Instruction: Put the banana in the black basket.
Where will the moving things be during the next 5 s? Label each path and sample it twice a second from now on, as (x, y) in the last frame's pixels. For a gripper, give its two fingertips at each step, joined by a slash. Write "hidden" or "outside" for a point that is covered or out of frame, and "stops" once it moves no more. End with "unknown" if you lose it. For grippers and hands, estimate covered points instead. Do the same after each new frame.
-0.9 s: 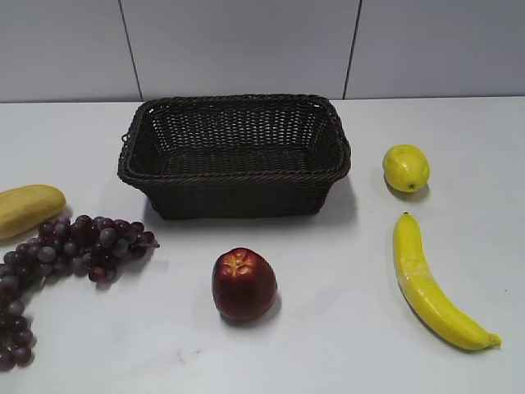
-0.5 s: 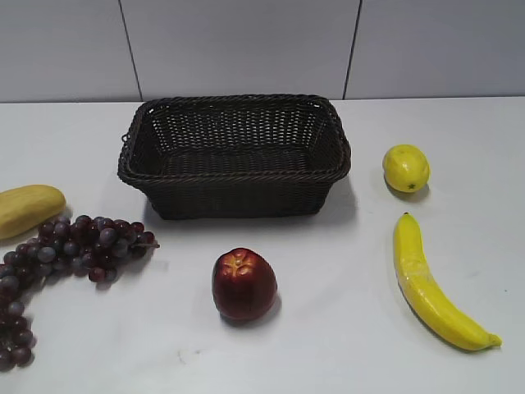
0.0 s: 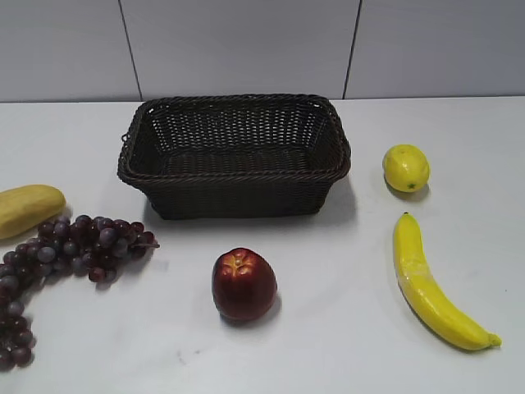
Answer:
yellow banana: (432, 296) (432, 296) (432, 296) (432, 296) (434, 283) (430, 113) (337, 52) (257, 107) (232, 132) (229, 160) (228, 161)
robot's right gripper: outside outside (414, 254)/(463, 245) (388, 288)/(439, 278) (399, 293)/(424, 288) (414, 125)/(438, 113) (336, 72)/(341, 50) (258, 130)/(256, 111) (238, 153)/(241, 135) (237, 148)/(247, 114) (347, 98)/(381, 81)

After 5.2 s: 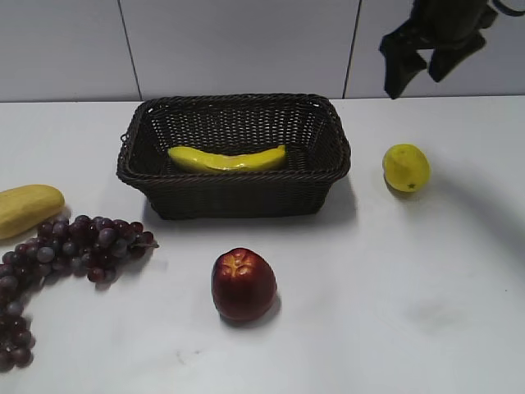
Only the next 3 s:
robot's right gripper: (391, 97)/(429, 84) (520, 162)/outside outside outside stops

